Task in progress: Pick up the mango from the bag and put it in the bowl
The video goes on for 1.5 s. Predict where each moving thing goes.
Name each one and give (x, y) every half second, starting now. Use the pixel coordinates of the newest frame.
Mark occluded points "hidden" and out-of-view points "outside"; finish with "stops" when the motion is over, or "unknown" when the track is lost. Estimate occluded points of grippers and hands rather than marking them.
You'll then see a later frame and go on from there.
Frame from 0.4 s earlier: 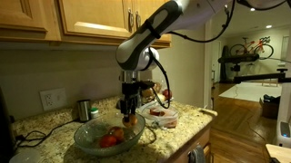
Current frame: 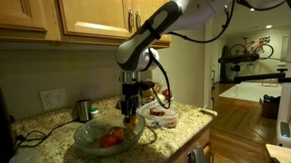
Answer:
orange-red mango: (130, 121) (131, 125) (128, 134) (124, 136)

